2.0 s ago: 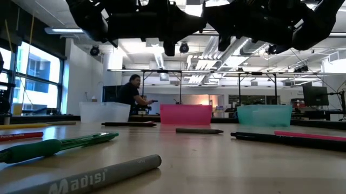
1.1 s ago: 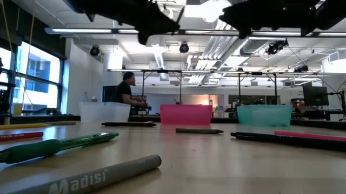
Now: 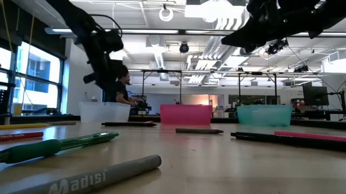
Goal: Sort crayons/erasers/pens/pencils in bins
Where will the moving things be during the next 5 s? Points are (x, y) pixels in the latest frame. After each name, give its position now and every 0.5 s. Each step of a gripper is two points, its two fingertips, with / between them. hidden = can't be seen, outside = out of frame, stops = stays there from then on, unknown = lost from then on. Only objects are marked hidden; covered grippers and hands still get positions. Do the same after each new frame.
robot's left gripper: (113, 96)/(113, 96) (109, 107)/(109, 107) (108, 109)/(108, 109) (106, 111)/(106, 111) (105, 110)/(108, 111) (121, 82)/(122, 82) (142, 53)/(142, 53) (135, 42)/(135, 42) (123, 39)/(123, 38) (116, 37)/(116, 37) (113, 33)/(113, 33)
robot's right gripper: (222, 42)/(222, 42) (222, 40)/(222, 41) (223, 40)/(222, 40) (223, 40)/(222, 40) (223, 40)/(222, 40) (223, 40)/(222, 40) (223, 40)/(222, 40) (222, 41)/(222, 41) (226, 39)/(226, 39) (233, 55)/(233, 56) (254, 78)/(260, 83)

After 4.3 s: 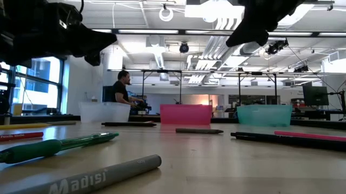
black pen: (292, 141) (292, 141) (292, 141) (292, 141) (288, 140) (254, 112) (212, 81) hidden hidden hidden hidden
robot's left gripper: (117, 38)/(117, 38) (114, 34)/(114, 34) (113, 33)/(113, 33) (112, 32)/(112, 32) (112, 32)/(112, 32) (119, 38)/(119, 38) (120, 44)/(120, 44) stops
robot's right gripper: (228, 45)/(228, 46) (241, 63)/(245, 67) (273, 103)/(280, 105) (286, 140)/(291, 137) (286, 149)/(287, 148) (256, 121)/(256, 121) (208, 71)/(208, 71) (193, 80)/(193, 80) (189, 96)/(190, 96) (189, 114)/(189, 114) (187, 114)/(187, 113)

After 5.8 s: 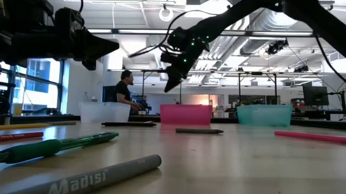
red pencil: (21, 136) (21, 136) (21, 136) (21, 136) (21, 136) (21, 136) (21, 136) (24, 137) (25, 137) (35, 127) (48, 125)
robot's left gripper: (120, 46)/(120, 46) (120, 46)/(120, 46) (128, 39)/(128, 39) (127, 47)/(127, 47) (82, 64)/(82, 64) (33, 99)/(38, 96) (18, 129)/(25, 128) (16, 144)/(20, 144) (30, 140)/(30, 140) (50, 130)/(50, 130) (88, 125)/(88, 125)
robot's right gripper: (166, 90)/(166, 90) (175, 69)/(175, 69) (205, 56)/(205, 56) (215, 62)/(215, 62) (217, 59)/(217, 59) (218, 59)/(218, 59) (218, 59)/(218, 59) (218, 59)/(218, 59) (218, 59)/(218, 59) (219, 60)/(219, 60) (220, 67)/(220, 67)

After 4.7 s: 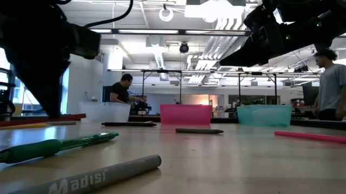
red pencil: (41, 120) (53, 128) (58, 133) (58, 133) (58, 133) (60, 132) (61, 131) (63, 131) (68, 133) (72, 134) (74, 134)
robot's left gripper: (65, 117)/(65, 117) (103, 126)/(103, 126) (81, 111)/(82, 109) (8, 120)/(2, 119) (18, 138)/(11, 141) (11, 141)/(11, 141) (11, 137)/(11, 137) (18, 123)/(18, 123) (33, 113)/(33, 113) (29, 124)/(25, 122) (32, 146)/(30, 147)
robot's right gripper: (220, 64)/(220, 64) (220, 67)/(220, 67) (220, 67)/(220, 67) (220, 67)/(220, 67) (219, 65)/(219, 65) (219, 65)/(219, 65) (219, 66)/(219, 66) (220, 67)/(220, 67) (214, 85)/(214, 85) (206, 97)/(206, 97) (206, 98)/(206, 98)

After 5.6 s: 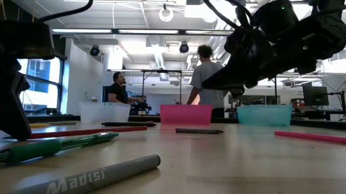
red pencil: (77, 133) (91, 131) (93, 131) (94, 131) (94, 131) (99, 131) (140, 114) (186, 95) (232, 76) hidden hidden
robot's left gripper: (42, 137)/(42, 137) (53, 144)/(53, 144) (54, 144)/(54, 144) (55, 144)/(55, 144) (58, 142)/(58, 143) (71, 91)/(69, 90) (100, 73)/(100, 73) (124, 57)/(124, 57) (128, 48)/(128, 48) stops
robot's right gripper: (202, 86)/(202, 86) (190, 77)/(188, 82) (168, 124)/(164, 122) (158, 131)/(155, 129) (157, 131)/(157, 131) (159, 133)/(159, 133) (174, 121)/(174, 121) (209, 87)/(209, 87) (254, 66)/(254, 66) (278, 90)/(279, 90) (274, 106)/(275, 106)

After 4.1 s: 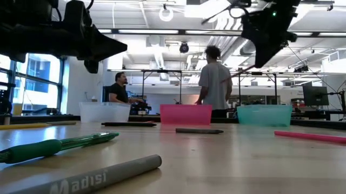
gray crayon: (199, 131) (199, 131) (199, 131) (199, 131) (199, 131) (199, 131) (199, 131) (199, 131) (199, 131) (199, 131) (177, 98)
robot's left gripper: (128, 48)/(128, 48) (128, 48)/(128, 48) (128, 49)/(128, 49) (128, 49)/(128, 49) (128, 53)/(128, 53) (128, 53)/(128, 53) (128, 55)/(128, 55) (128, 56)/(128, 55) (128, 57)/(128, 57) (129, 59)/(129, 59) (131, 57)/(131, 56)
robot's right gripper: (258, 68)/(258, 68) (276, 93)/(277, 93) (275, 107)/(276, 106) (275, 108)/(280, 106) (259, 91)/(260, 91) (246, 75)/(246, 75) (241, 85)/(241, 85) (223, 106)/(224, 108) (212, 131)/(213, 130) (213, 134)/(213, 134) (186, 100)/(186, 101)

